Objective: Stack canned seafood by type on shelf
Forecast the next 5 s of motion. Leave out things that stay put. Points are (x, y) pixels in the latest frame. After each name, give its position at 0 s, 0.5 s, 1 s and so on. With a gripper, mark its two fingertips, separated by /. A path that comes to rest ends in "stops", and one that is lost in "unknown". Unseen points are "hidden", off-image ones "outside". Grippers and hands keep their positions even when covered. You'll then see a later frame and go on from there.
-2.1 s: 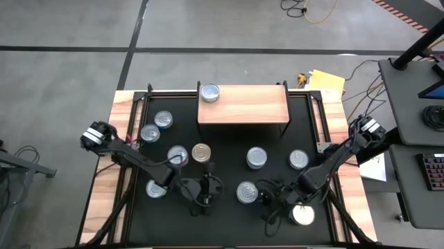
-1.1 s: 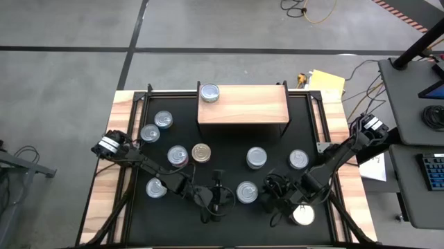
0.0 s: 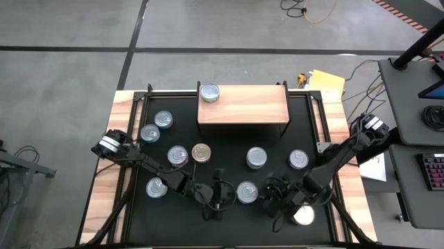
left gripper: (232, 193)/(232, 196) (234, 194)/(234, 197) (238, 196)/(238, 199) (241, 196)/(241, 199) (242, 193)/(242, 196) stops

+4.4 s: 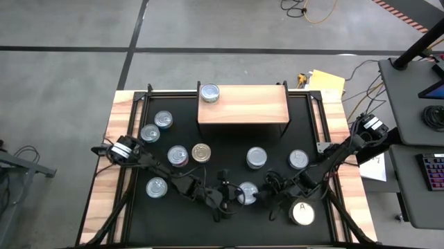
blue-labeled tuna can: (247, 193) (247, 193) (248, 193) (249, 194) (250, 194) (249, 194) (250, 193) (249, 180) (244, 163) (238, 168) (234, 173)
left gripper: (242, 192)/(242, 194) (243, 192)/(243, 195) (244, 193)/(244, 196) (245, 194)/(245, 196) (245, 193)/(245, 196) (245, 193)/(245, 196) (244, 190)/(244, 198) (227, 177)/(227, 185) (211, 162)/(211, 169) (220, 164)/(220, 176) (229, 167)/(228, 184)
right gripper: (253, 194)/(253, 196) (252, 192)/(253, 195) (251, 191)/(252, 194) (251, 191)/(252, 193) (253, 193)/(254, 195) (251, 194)/(253, 197) (252, 192)/(254, 195) (253, 177)/(254, 182) (247, 160)/(248, 167) (242, 162)/(243, 170) (238, 164)/(241, 174)

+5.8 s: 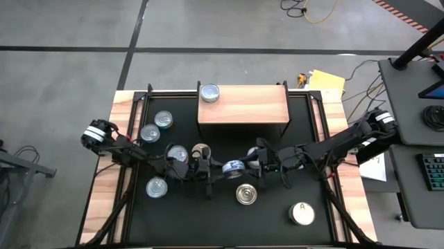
blue-labeled tuna can: (234, 169) (228, 156) (228, 156) (228, 156) (227, 155) (229, 150) (236, 146) (244, 146) (251, 127) (252, 118) (251, 116)
left gripper: (230, 166)/(229, 175) (224, 153)/(225, 162) (223, 154)/(224, 159) (223, 155)/(224, 157) (222, 154)/(224, 157) (221, 150)/(224, 157) (222, 149)/(222, 159) (219, 148)/(216, 164) stops
right gripper: (238, 160)/(240, 173) (244, 160)/(251, 178) (242, 163)/(243, 176) (236, 162)/(235, 169) (228, 157)/(230, 161) (229, 154)/(231, 158) (235, 148)/(237, 155) (245, 146)/(247, 154) (251, 126)/(249, 134) (252, 117)/(249, 125) (250, 116)/(247, 123)

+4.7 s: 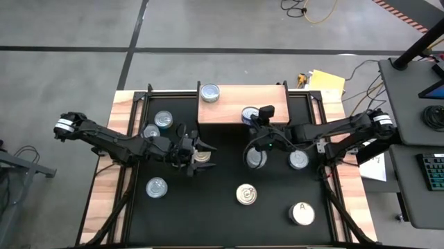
right gripper: (251, 116)/(248, 124) (249, 116)/(246, 123) (249, 116)/(246, 123) (249, 116)/(247, 124) (251, 116)/(248, 124) (253, 116)/(248, 125) (256, 119)/(249, 133) (253, 145)/(258, 163) (253, 160)/(271, 172) (250, 170)/(261, 180) (250, 173)/(257, 179)

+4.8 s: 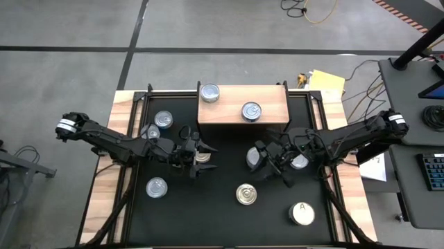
left gripper: (219, 151)/(218, 167) (219, 151)/(218, 167) (219, 151)/(218, 167) (219, 151)/(218, 167) (219, 151)/(218, 167) (219, 155)/(218, 169) (220, 163)/(218, 175) (221, 171)/(218, 182) (222, 173)/(219, 180) (221, 167)/(221, 169) (220, 172)/(219, 174)
right gripper: (250, 172)/(258, 180) (250, 174)/(255, 178) (250, 172)/(253, 174) (252, 174)/(254, 176) (254, 176)/(256, 177) (256, 177)/(258, 178) (257, 176)/(259, 178) (258, 176)/(260, 177) (259, 176)/(261, 178) (260, 178)/(263, 179) (265, 183)/(267, 184)

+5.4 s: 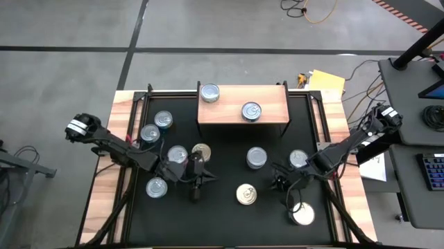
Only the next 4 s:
left gripper: (218, 178)/(217, 179) (222, 183)/(221, 185) (227, 187)/(226, 188) (228, 189)/(227, 191) (228, 191)/(227, 193) (228, 193)/(228, 195) (232, 195)/(231, 197) (236, 197)/(235, 199) (238, 198)/(238, 200)
right gripper: (268, 187)/(271, 189) (277, 183)/(278, 185) (280, 182)/(282, 184) (277, 183)/(278, 185) (271, 186)/(272, 189) (265, 189)/(266, 192) (262, 191)/(262, 193) (258, 193)/(259, 195) (254, 194)/(255, 196)

